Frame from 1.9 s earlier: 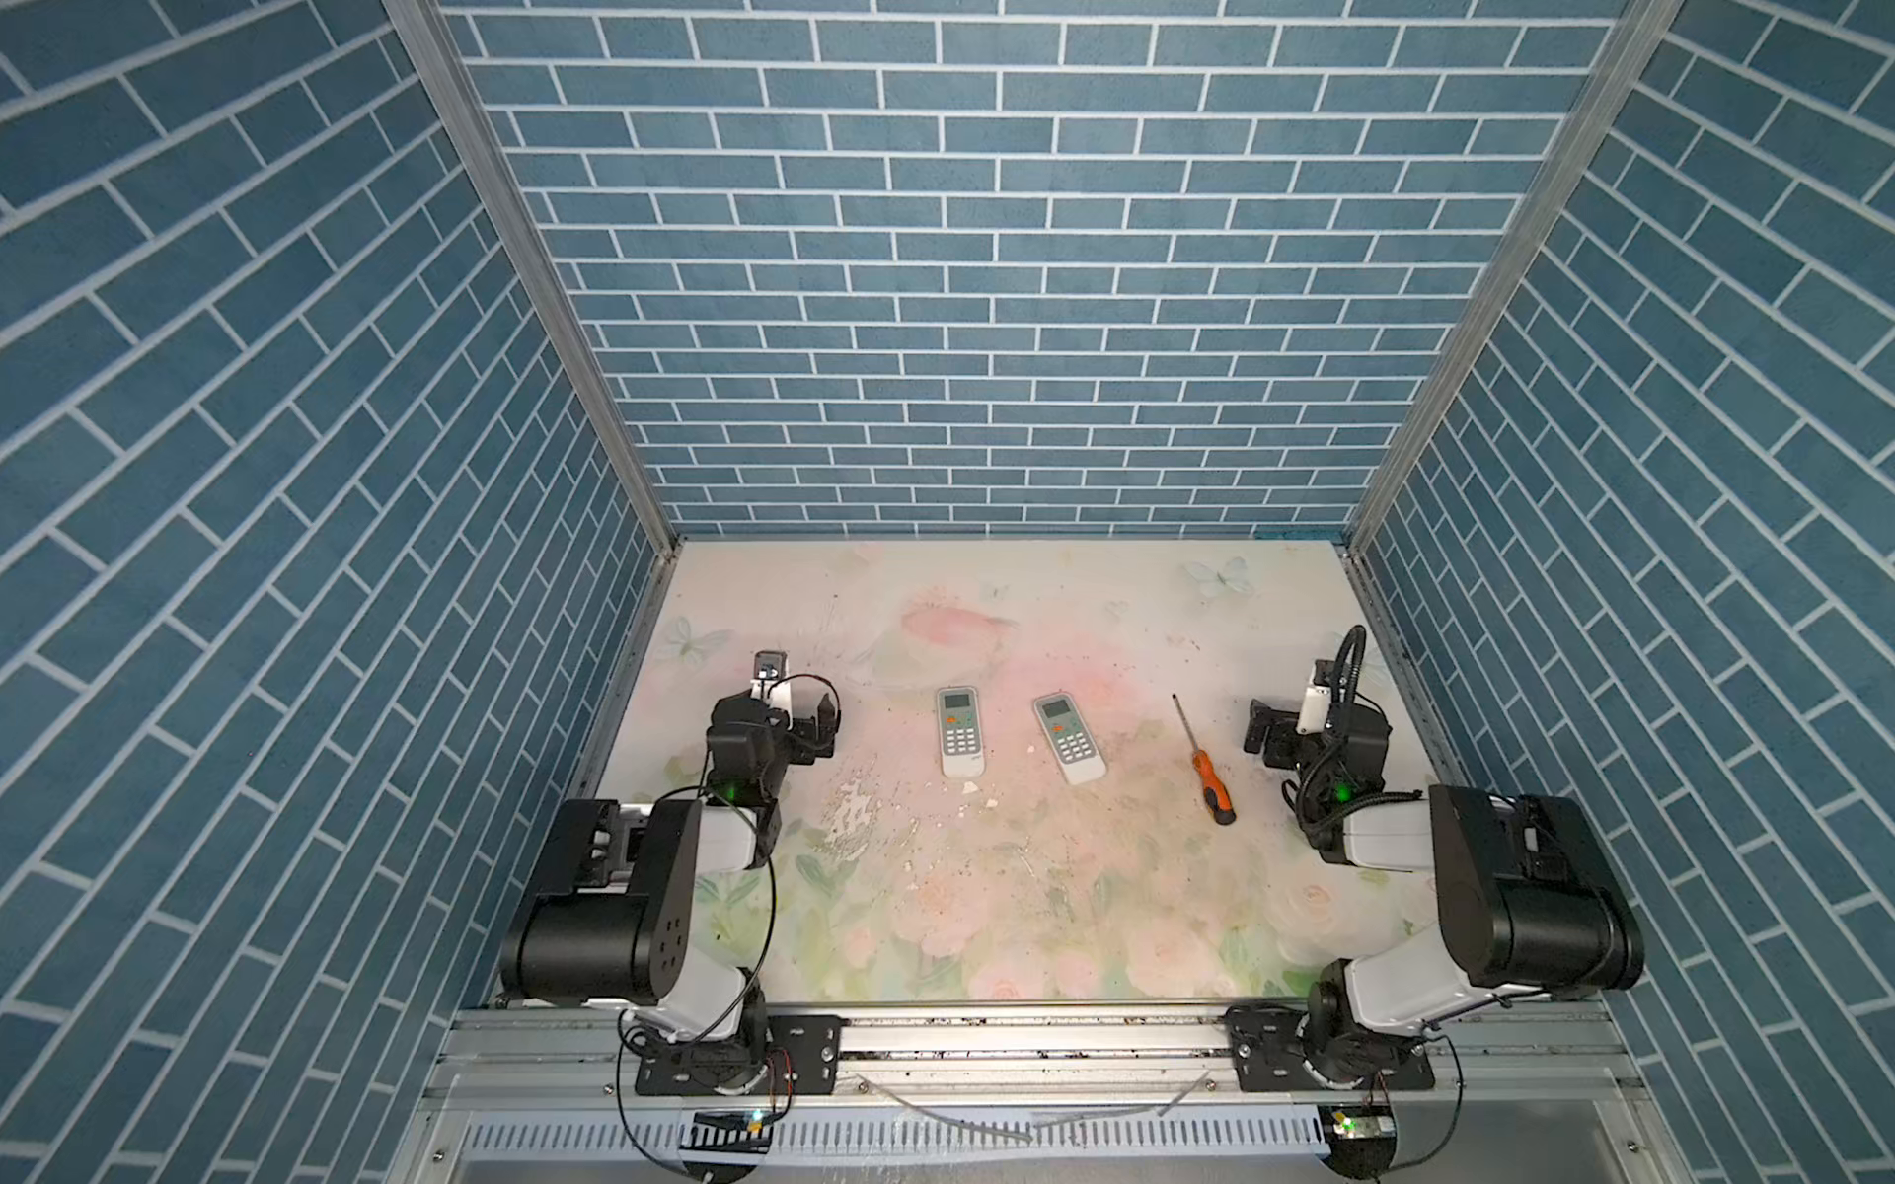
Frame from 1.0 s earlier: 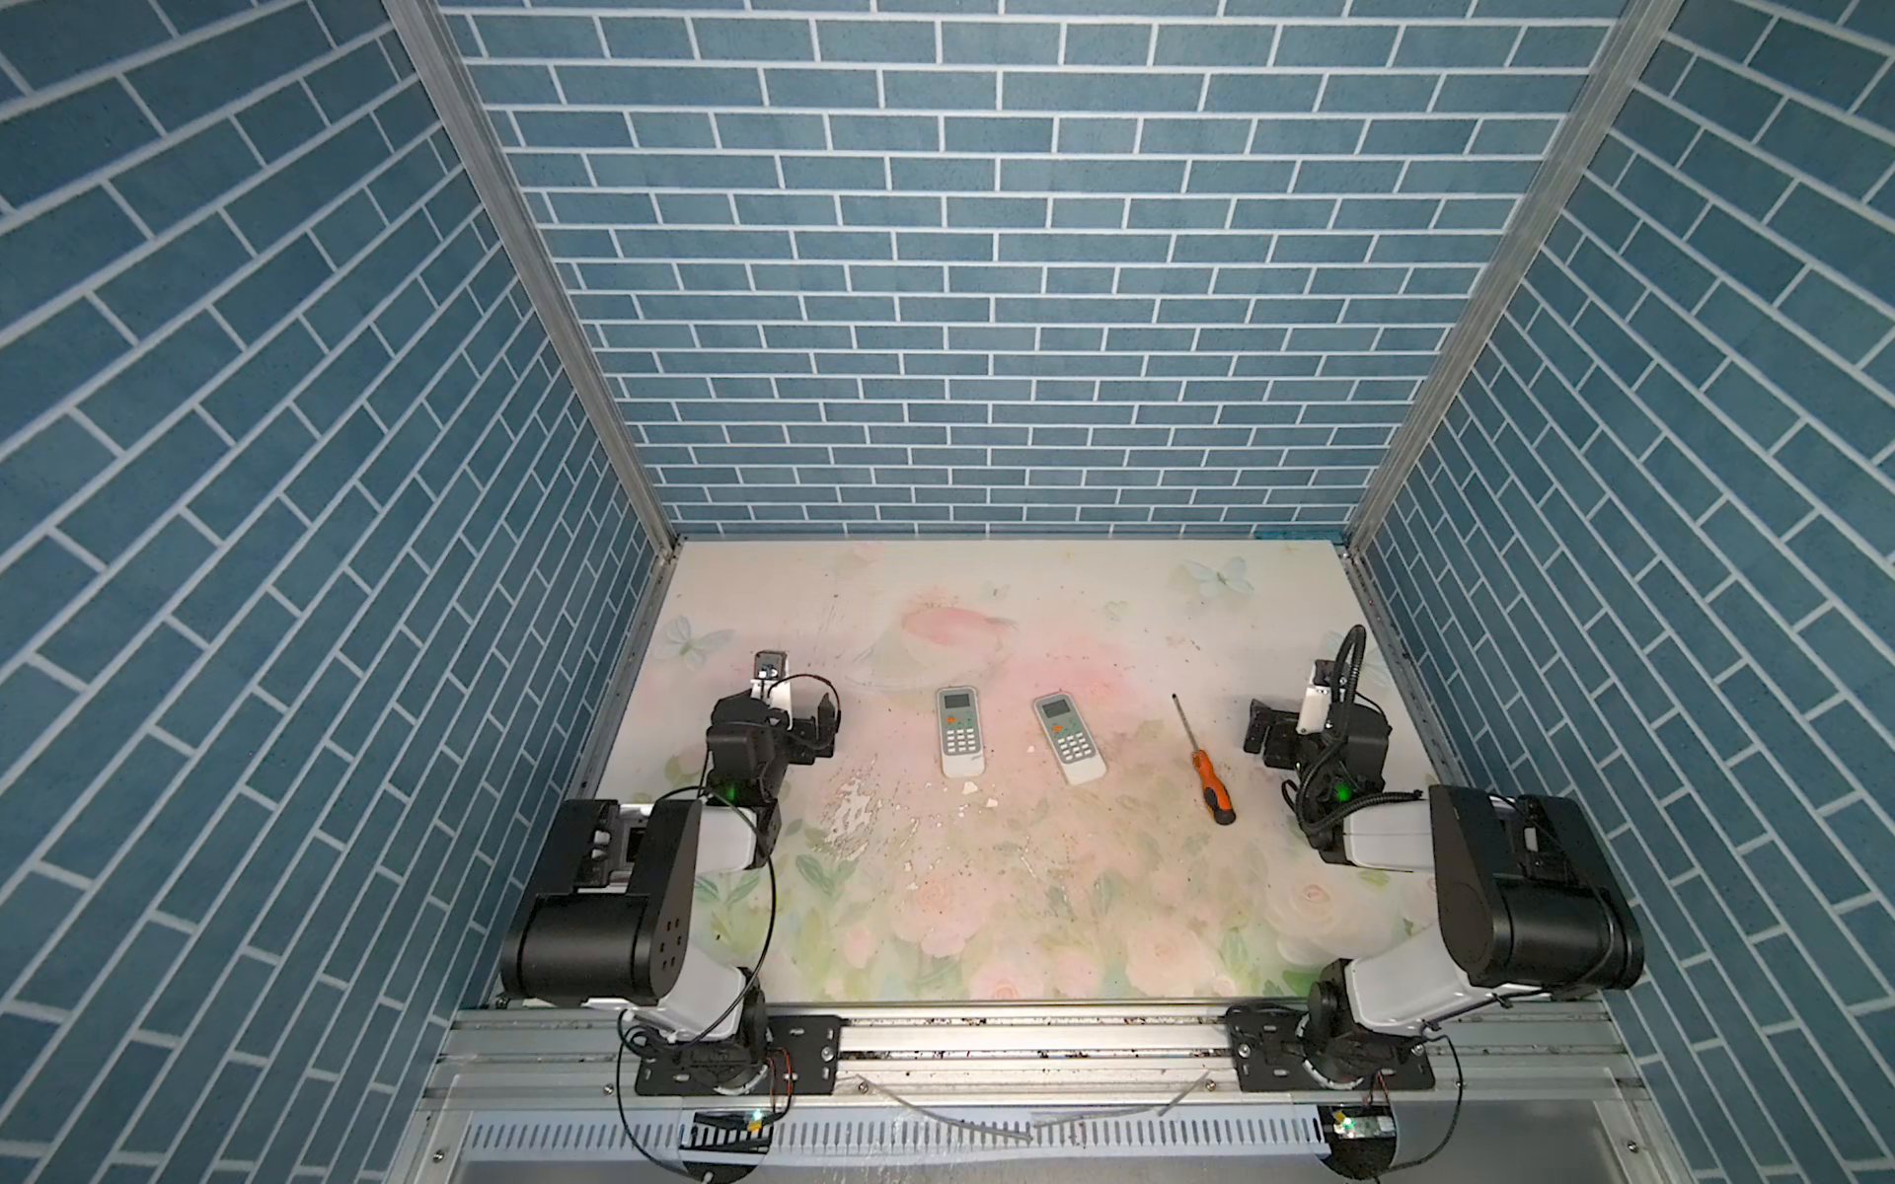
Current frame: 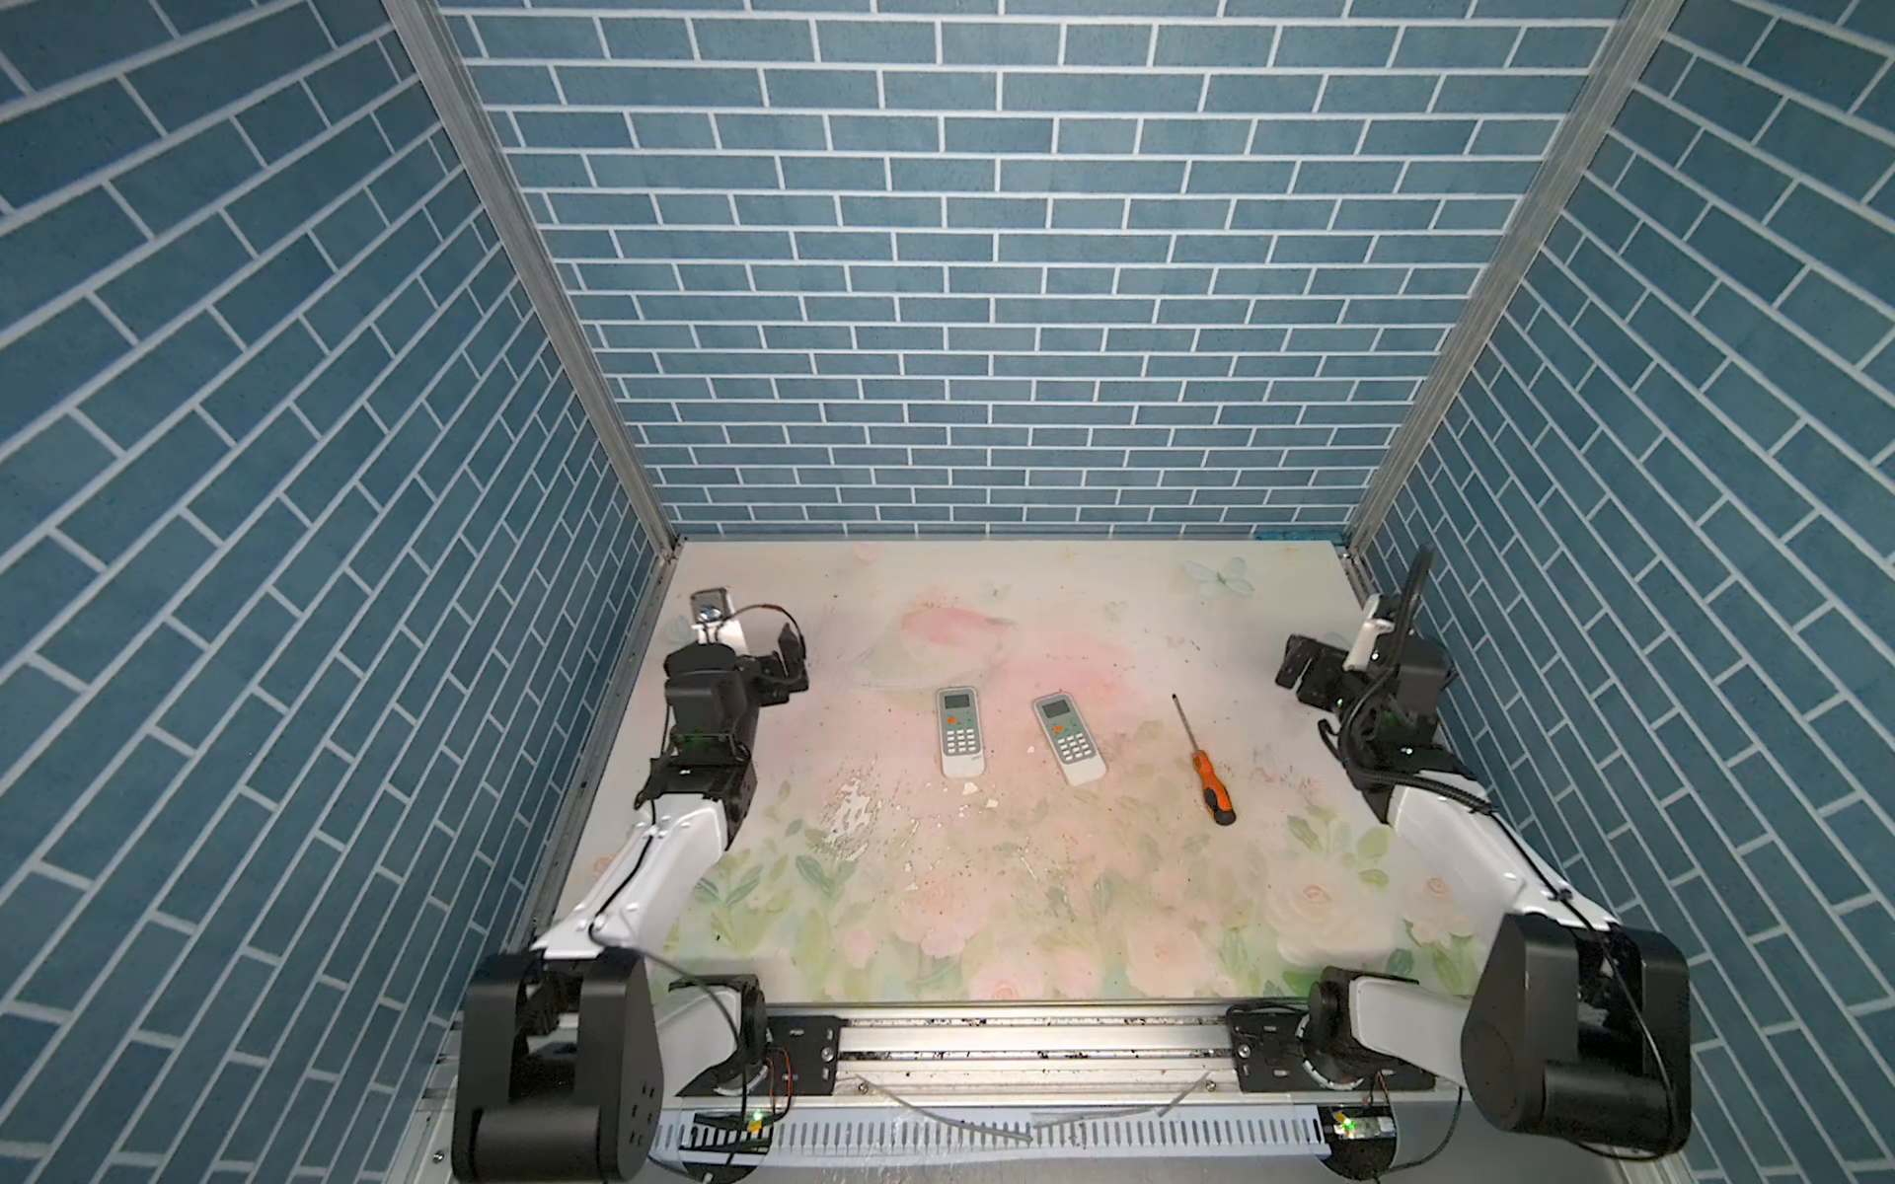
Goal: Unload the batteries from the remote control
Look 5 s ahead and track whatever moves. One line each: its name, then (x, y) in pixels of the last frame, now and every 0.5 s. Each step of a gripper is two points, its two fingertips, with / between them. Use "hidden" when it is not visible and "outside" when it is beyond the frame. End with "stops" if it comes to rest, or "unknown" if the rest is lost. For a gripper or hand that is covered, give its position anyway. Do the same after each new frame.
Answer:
white remote control: (1069, 737) (1069, 737) (1069, 737) (1069, 737) (1069, 737) (1066, 732) (1062, 722) (1057, 713) (1054, 707) stops
robot's left gripper: (708, 640)/(786, 628) (735, 686)/(803, 658) (748, 715)/(814, 684) (786, 720)/(851, 693) (799, 715)/(864, 689) (837, 710)/(897, 685) (962, 709)/(1002, 692) (1008, 671)/(1033, 657) (1033, 670)/(1049, 660) (1038, 667)/(1049, 660) (1047, 656)/(1053, 651)
robot's right gripper: (1291, 640)/(1362, 664) (1131, 698)/(1203, 695) (1077, 742)/(1132, 727) (1055, 762)/(1111, 745) (1057, 762)/(1100, 749) (1059, 759)/(1093, 748) (1051, 739)/(1085, 728) (1044, 737)/(1078, 726) (1040, 731)/(1074, 720) stops

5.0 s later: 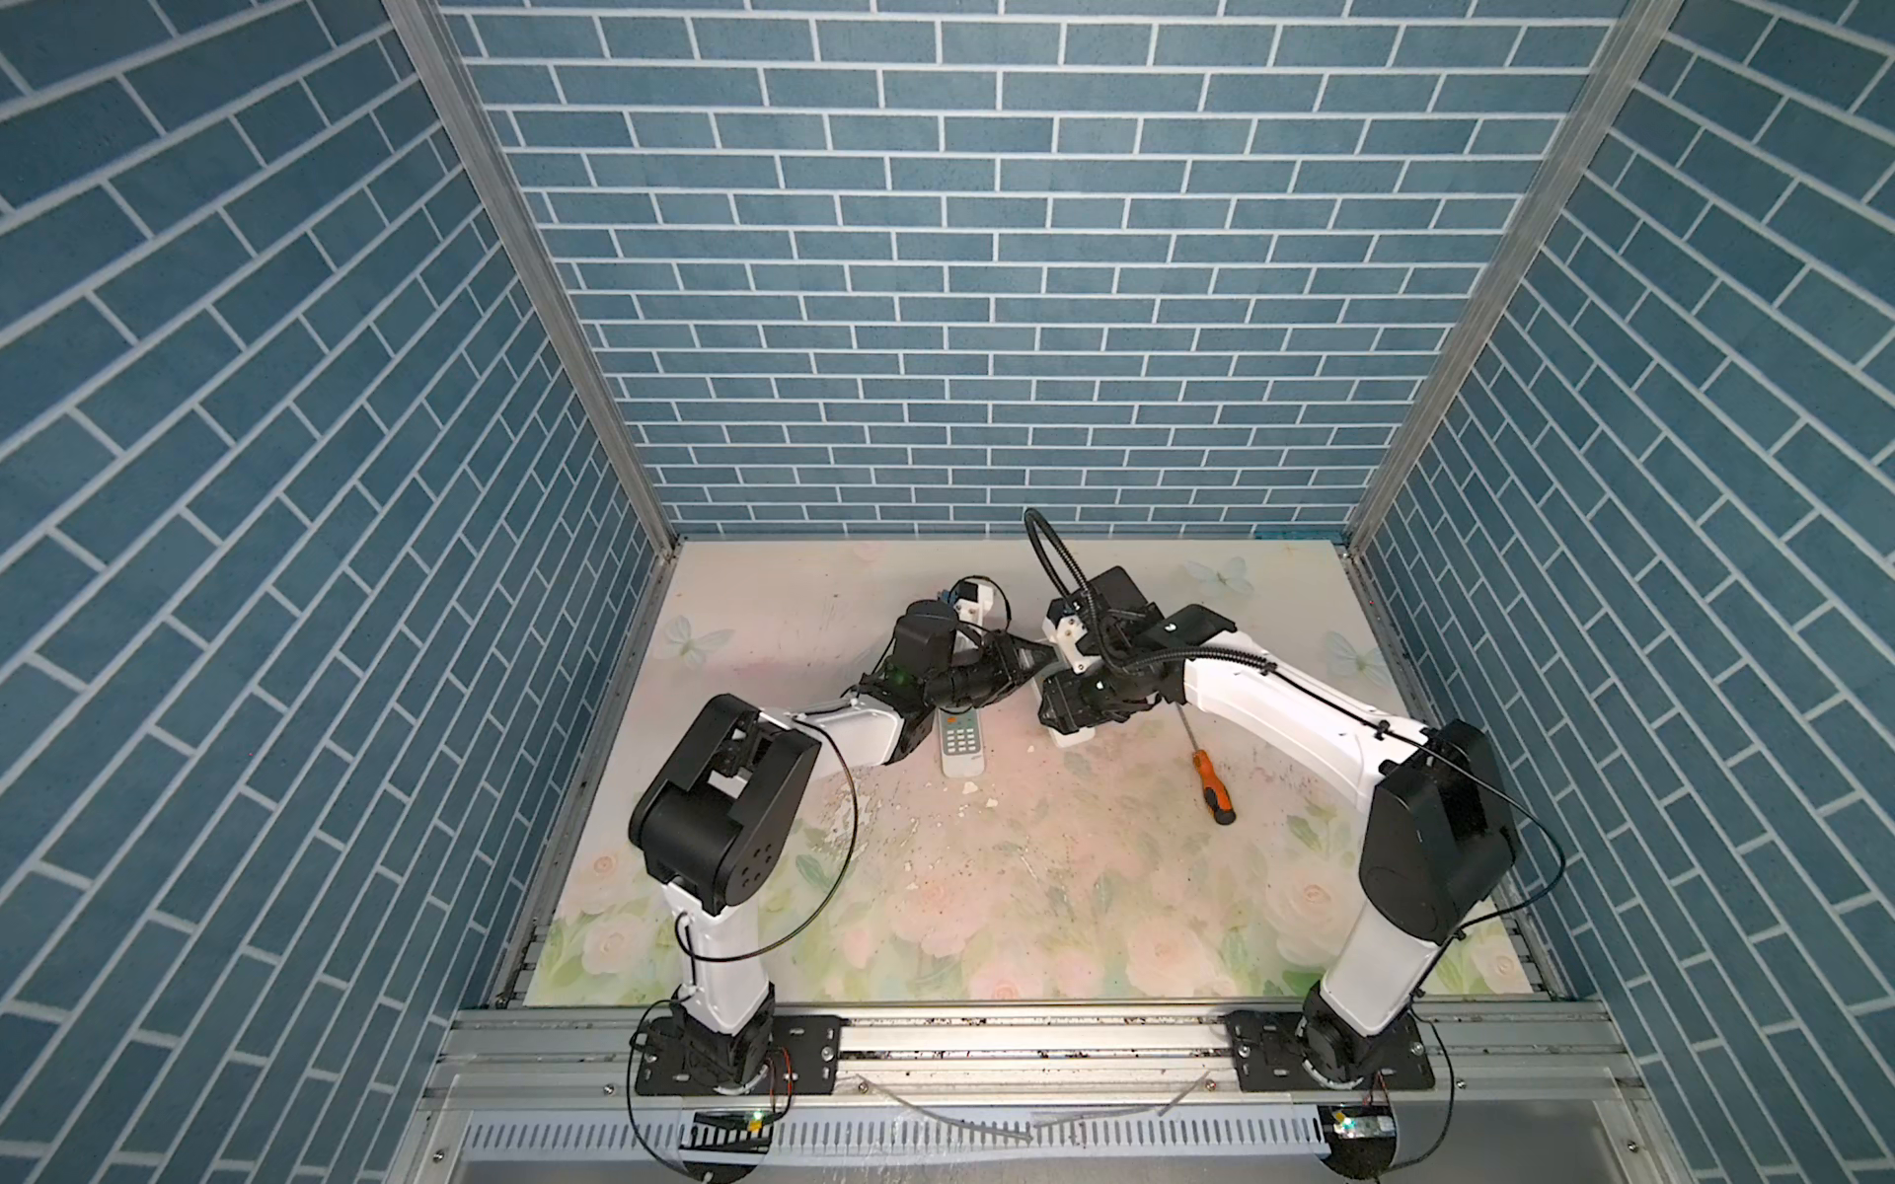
white remote control: (1057, 696) (1051, 649) (1048, 583) (1052, 546) (1052, 542) (1049, 540) (1048, 548) (1062, 558) (1079, 597) (1082, 643) (1054, 653)
robot's left gripper: (1047, 656)/(1053, 651) (1045, 634)/(1050, 629) (1021, 536)/(1022, 531) (1021, 515)/(1020, 510) (1029, 512)/(1029, 507) (1029, 510)/(1027, 505) (1032, 514)/(1028, 502) (1009, 551)/(1007, 534) (972, 578)/(980, 551) (964, 639)/(986, 600) (988, 657)/(1011, 613)
robot's right gripper: (1042, 718)/(1076, 707) (1043, 681)/(1098, 665) (1088, 618)/(1118, 627) (1074, 581)/(1091, 589) (1068, 558)/(1079, 564) (1067, 553)/(1071, 556) (1065, 552)/(1068, 554) (1069, 568)/(1074, 570) (1097, 597)/(1106, 594) (1097, 652)/(1105, 644) (1068, 676)/(1075, 665)

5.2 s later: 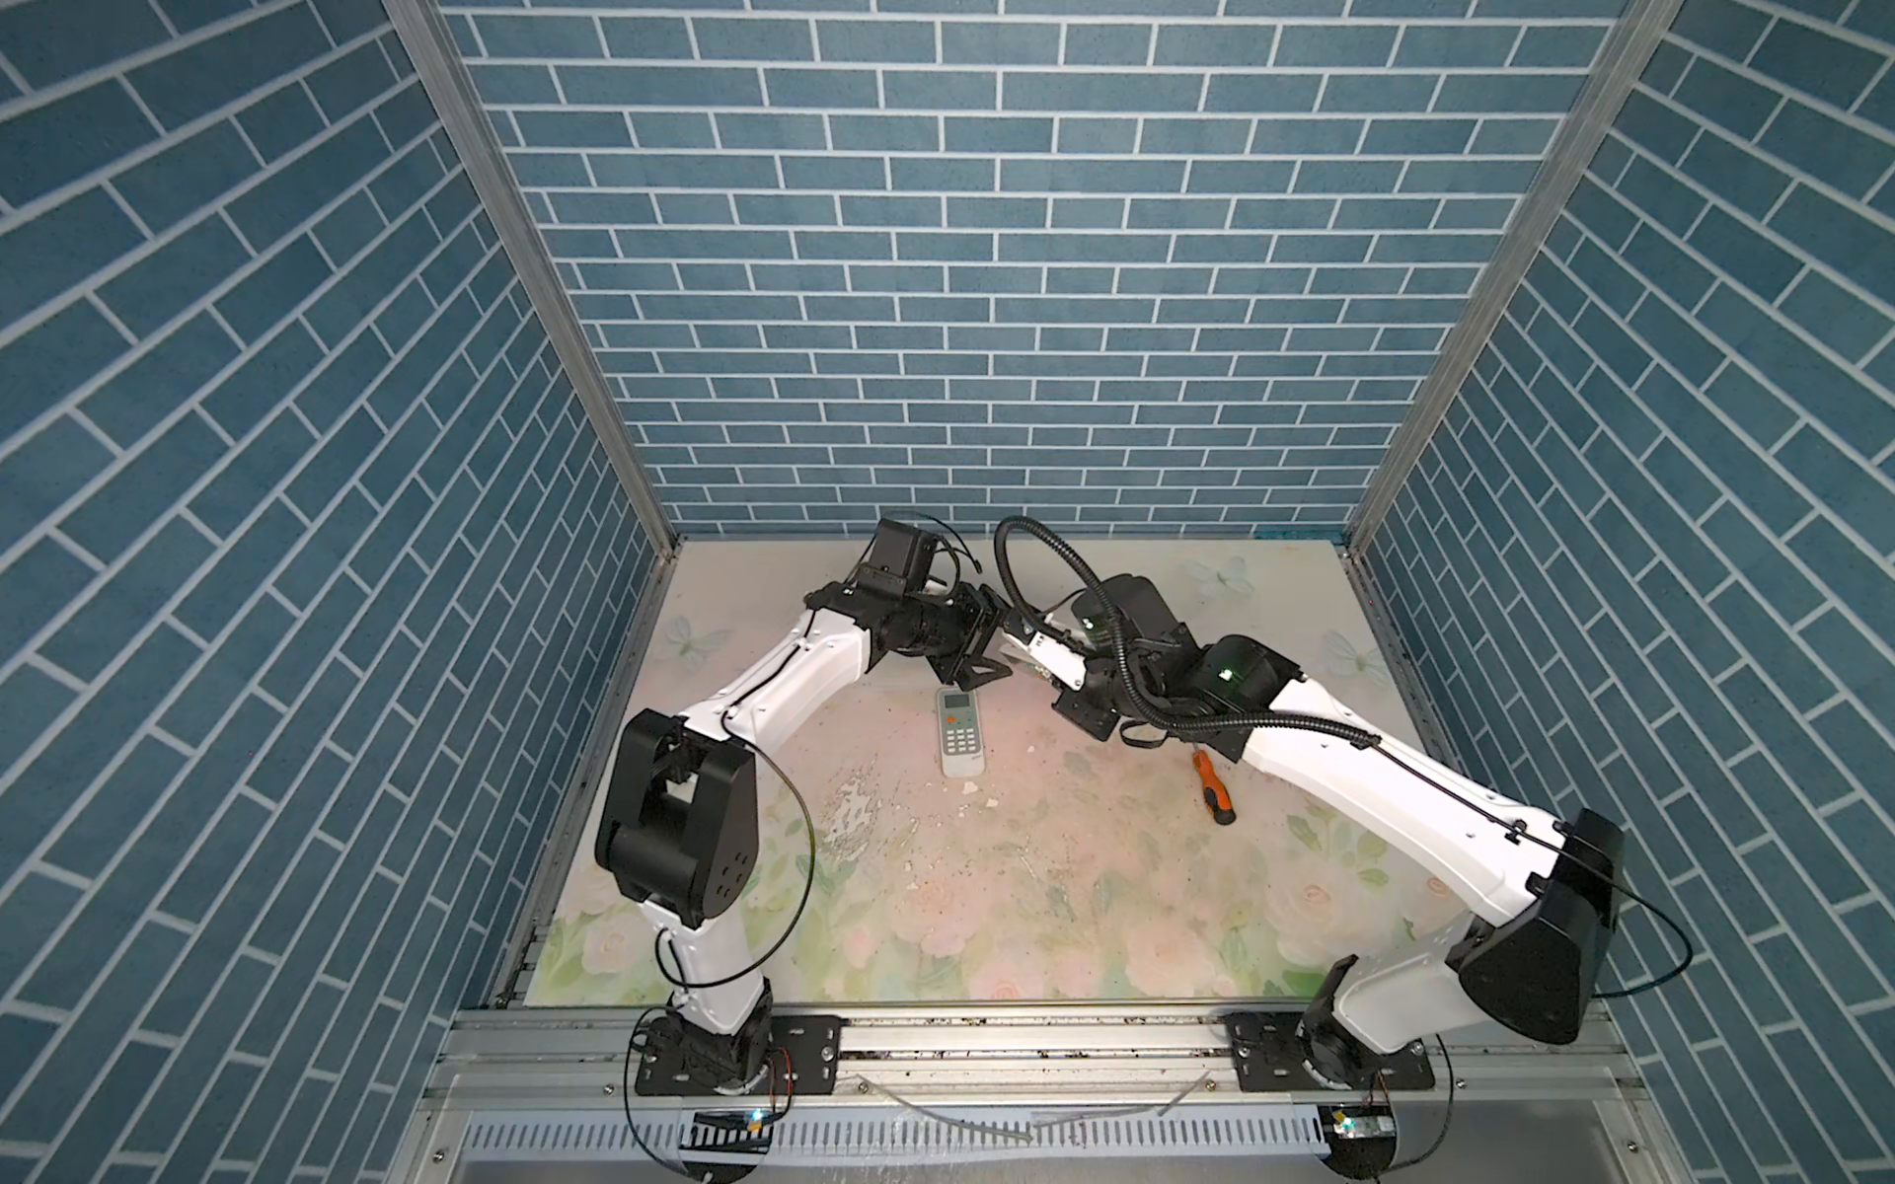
white remote control: (1030, 651) (1019, 642) (1010, 642) (1007, 642) (1004, 642) (1000, 642) (1002, 640) (998, 626) (992, 608) (991, 587) (989, 580)
robot's left gripper: (1011, 665)/(1033, 623) (1025, 655)/(1037, 629) (1028, 658)/(1040, 633) (1035, 651)/(1041, 635) (1049, 635)/(1053, 623) (1050, 606)/(1054, 596) (1044, 581)/(1046, 570) (1012, 582)/(1014, 572) (965, 580)/(967, 573) (964, 550)/(966, 545) (966, 546)/(967, 540)
robot's right gripper: (1055, 677)/(1061, 666) (1051, 666)/(1057, 655) (1043, 669)/(1049, 658) (1043, 668)/(1048, 657) (1052, 661)/(1057, 649) (1033, 683)/(1053, 637) (1029, 690)/(1064, 621) (1050, 665)/(1104, 613) (1055, 608)/(1084, 620) (1032, 596)/(1049, 613) (1021, 589)/(1035, 604)

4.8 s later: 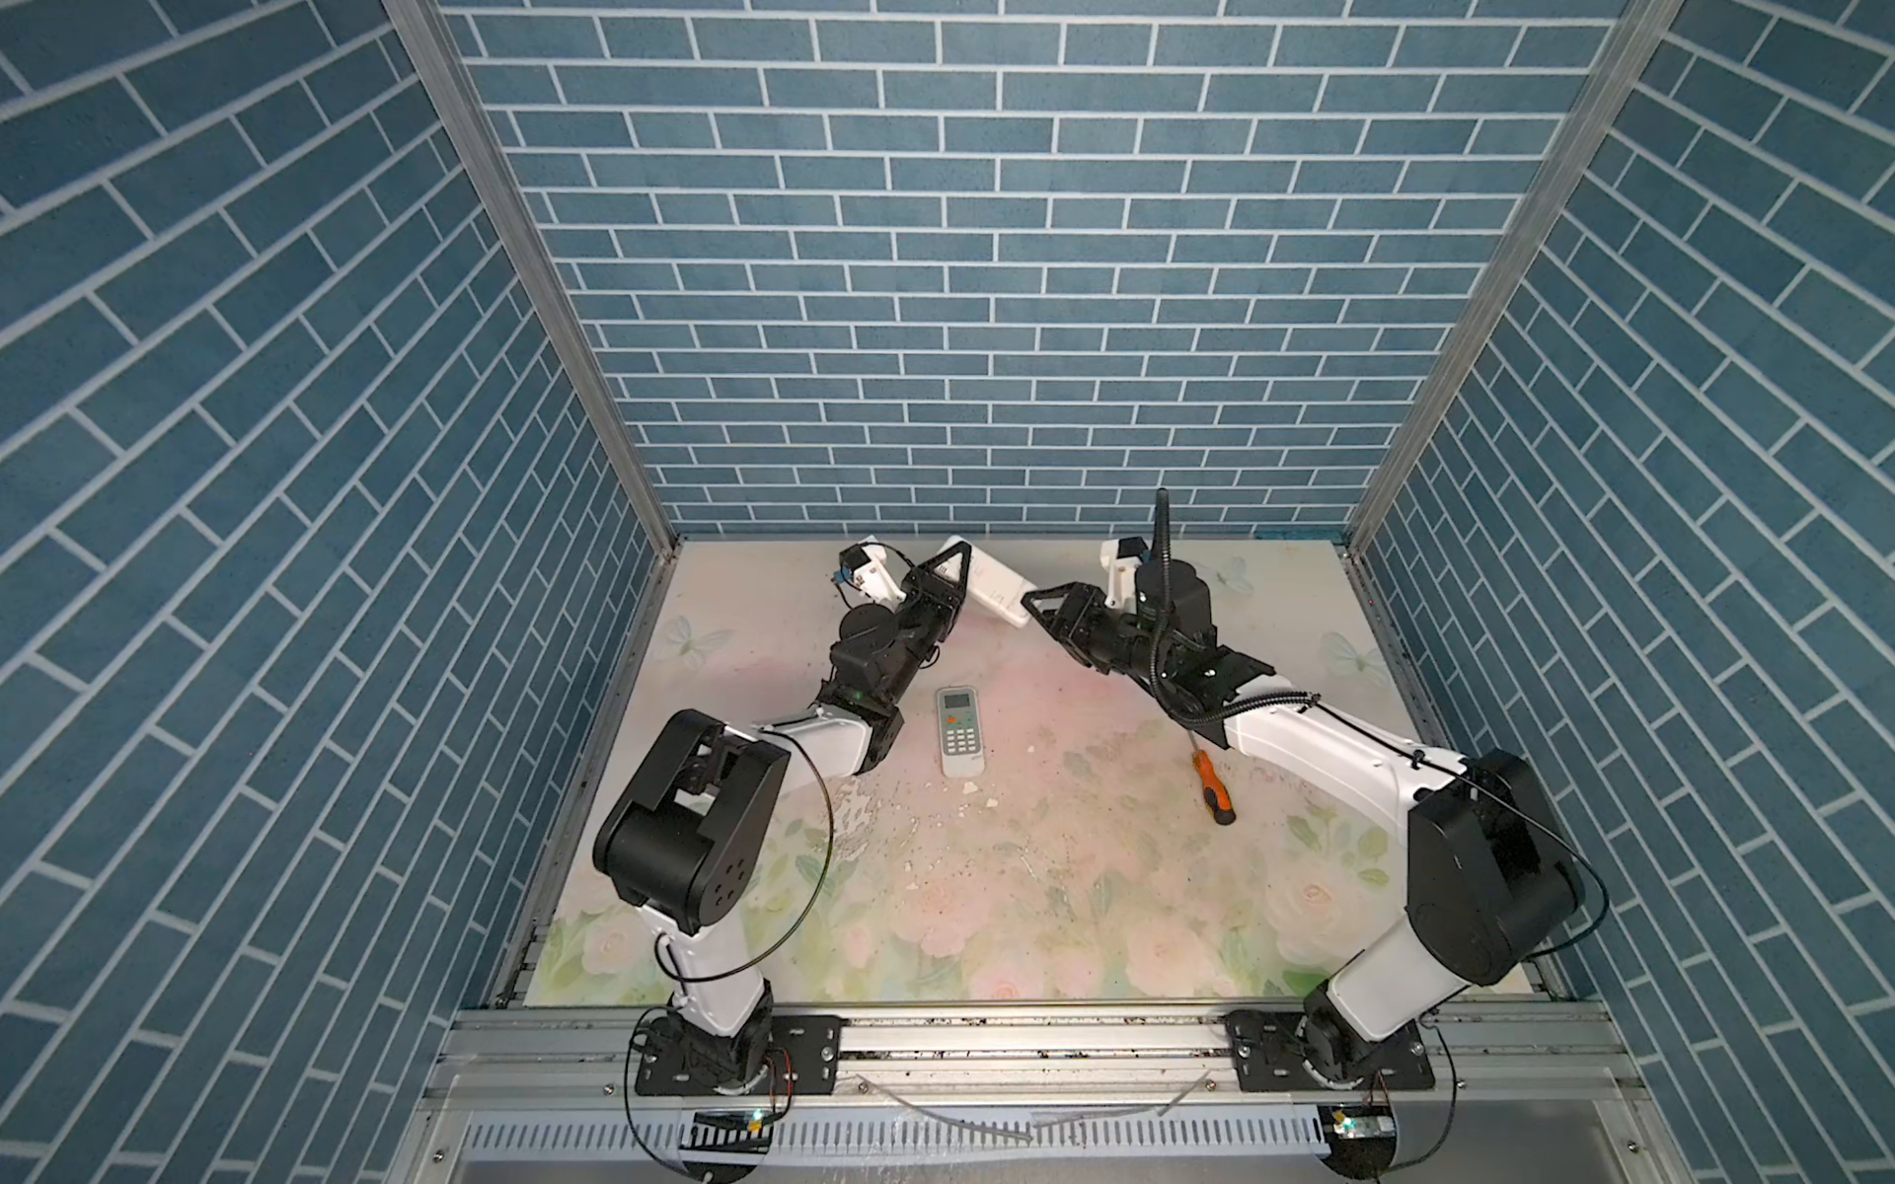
white remote control: (989, 580) (990, 579) (991, 578) (989, 576) (984, 587) (980, 633) (971, 704) (952, 770) (941, 814) (940, 828) (941, 834)
white battery cover: (1019, 607) (1024, 640) (1030, 673) (1035, 715) (1036, 749) stops
robot's left gripper: (964, 550)/(966, 544) (966, 544)/(967, 538) (967, 541)/(969, 535) (971, 544)/(973, 538) (953, 553)/(955, 548) (958, 591)/(960, 586) (949, 680)/(953, 675) (908, 760)/(915, 755) (911, 795)/(918, 789) (910, 806)/(918, 797) (901, 818)/(917, 799)
robot's right gripper: (1026, 596)/(1041, 612) (1019, 587)/(1028, 599) (1016, 583)/(1029, 599) (1019, 589)/(1031, 604) (1054, 596)/(1075, 612) (1164, 700)/(1198, 708) (1085, 717)/(1128, 711) (1032, 738)/(1074, 719) stops

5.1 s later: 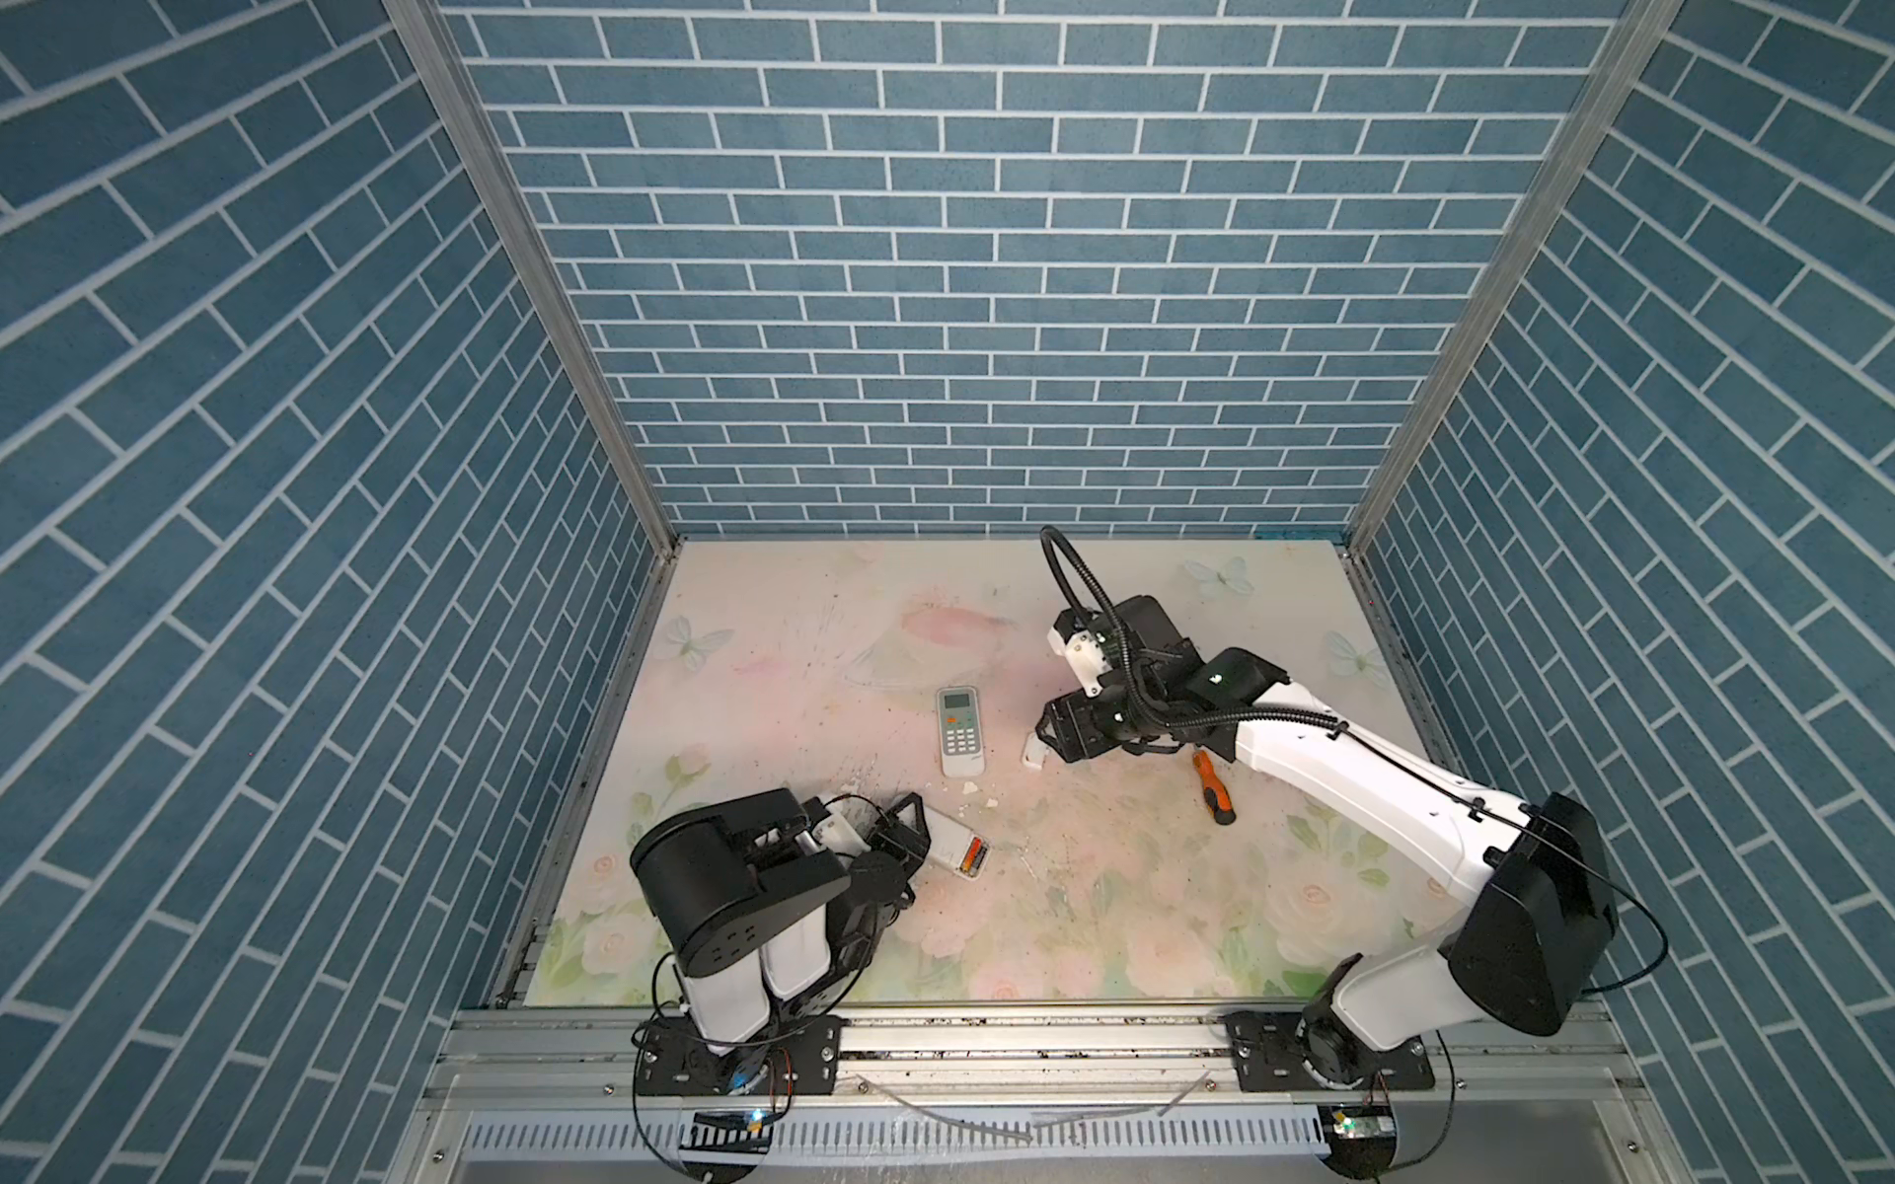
white remote control: (942, 835) (948, 836) (979, 844) stops
robot's left gripper: (900, 818)/(916, 798) (907, 817)/(923, 794) (935, 827)/(957, 801) (896, 867)/(930, 832) (872, 827)/(910, 800) (884, 809)/(916, 791) (854, 799)/(884, 777) (853, 799)/(882, 776) (851, 807)/(886, 779) (894, 734)/(930, 710) (924, 709)/(960, 689)
robot's right gripper: (1038, 732)/(1082, 713) (1042, 725)/(1085, 708) (1046, 727)/(1089, 709) (1055, 724)/(1097, 707) (1126, 774)/(1142, 771) (1033, 885)/(1033, 885) (1008, 916)/(1009, 916) (1025, 891)/(1025, 891) (1039, 874)/(1053, 870) (1153, 792)/(1202, 792) (1201, 784)/(1249, 785)

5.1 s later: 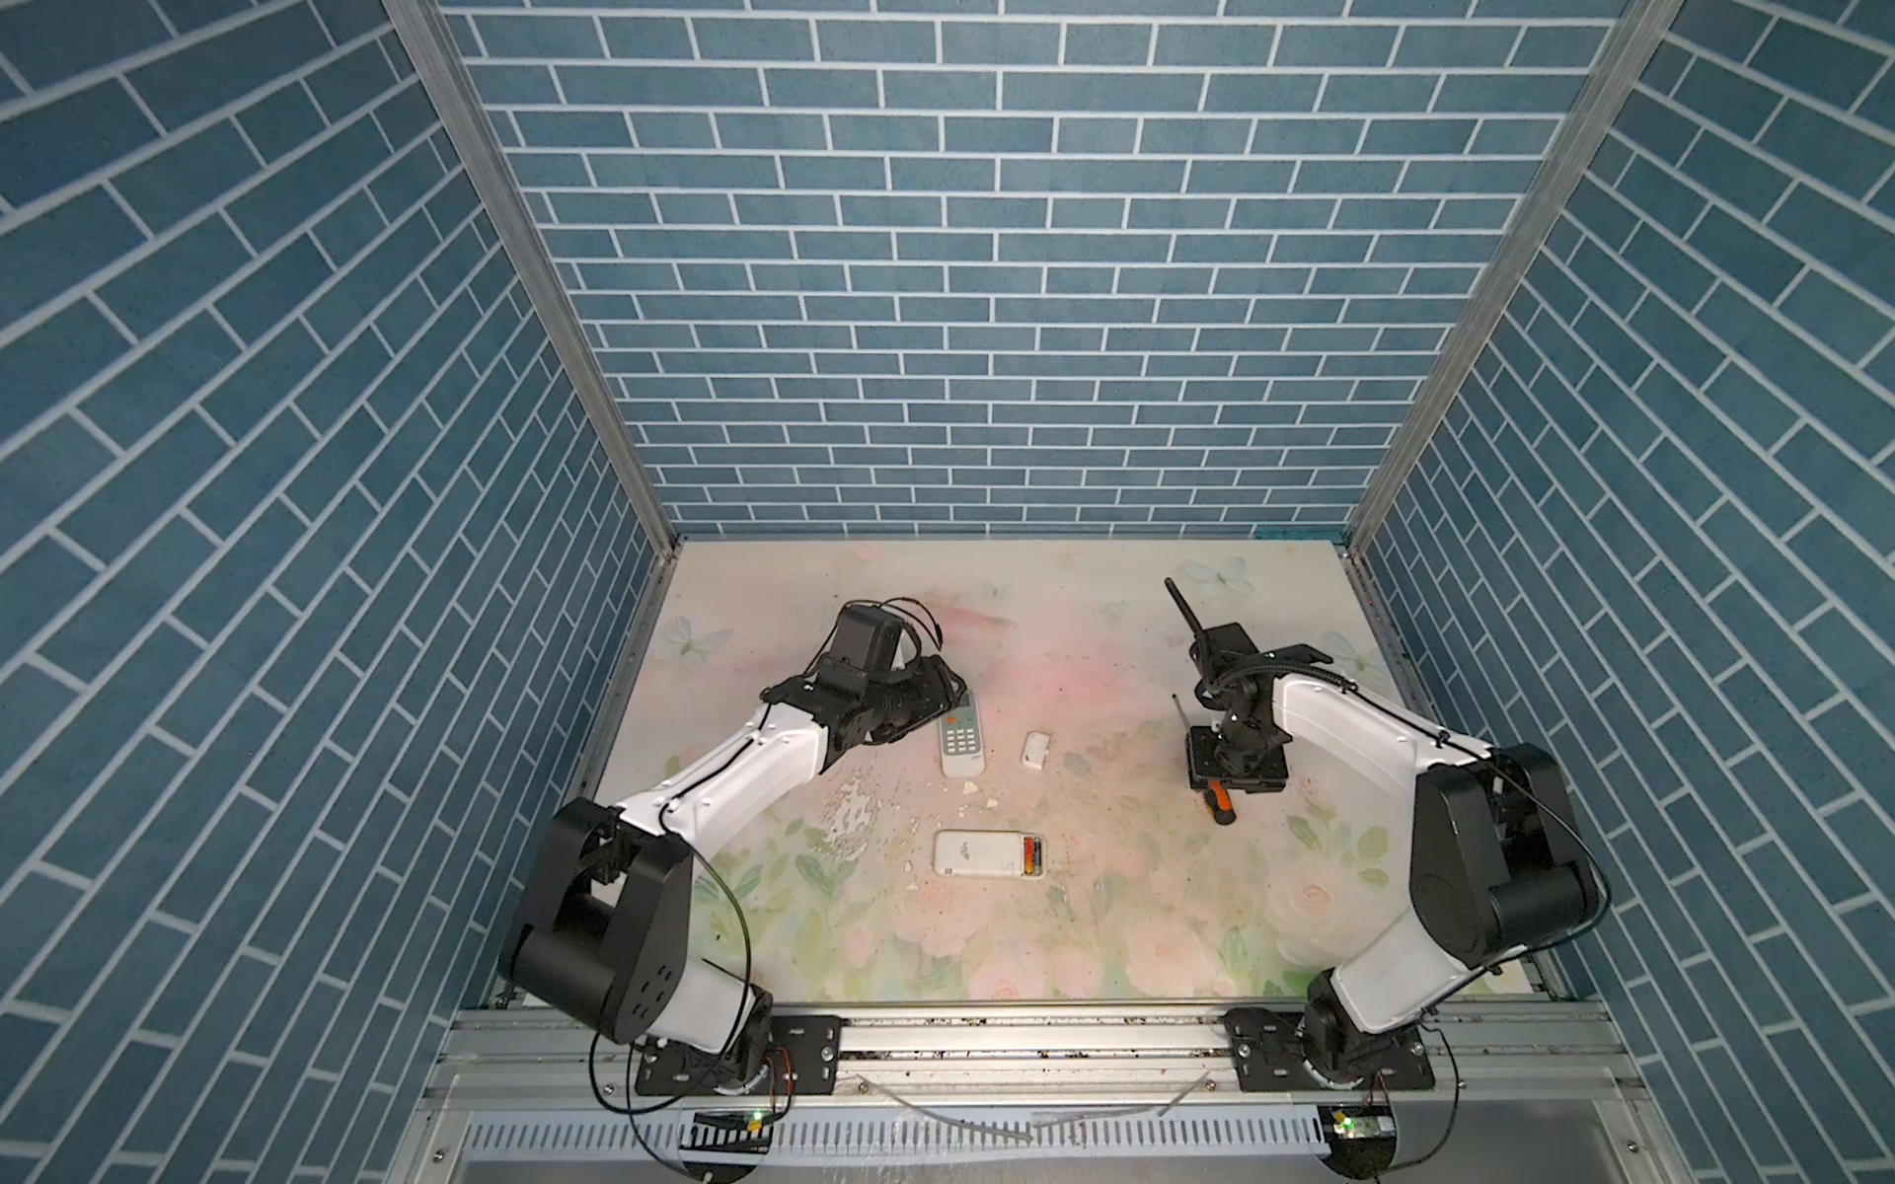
orange-handled screwdriver: (1202, 761) (1199, 761) (1191, 755) (1163, 725) (1125, 719) (1110, 710) (1107, 702) (1104, 693) (1084, 633) (1093, 598) (1093, 598)
robot's left gripper: (929, 704)/(965, 684) (957, 702)/(992, 685) (977, 700)/(1012, 683) (1018, 700)/(1050, 682) (1091, 688)/(1119, 673) (1101, 682)/(1121, 670) (1111, 690)/(1127, 681) (1114, 676)/(1122, 669) (1090, 611)/(1095, 601) (1097, 580)/(1100, 569) (1103, 590)/(1106, 579)
robot's right gripper: (1198, 787)/(1244, 789) (1191, 791)/(1223, 793) (1193, 800)/(1216, 802) (1170, 772)/(1191, 772) (1115, 763)/(1134, 761) (1105, 750)/(1124, 748) (1102, 740)/(1121, 739) (1102, 727)/(1122, 727) (1104, 665)/(1138, 670) (1090, 618)/(1120, 622) (1085, 614)/(1110, 617)

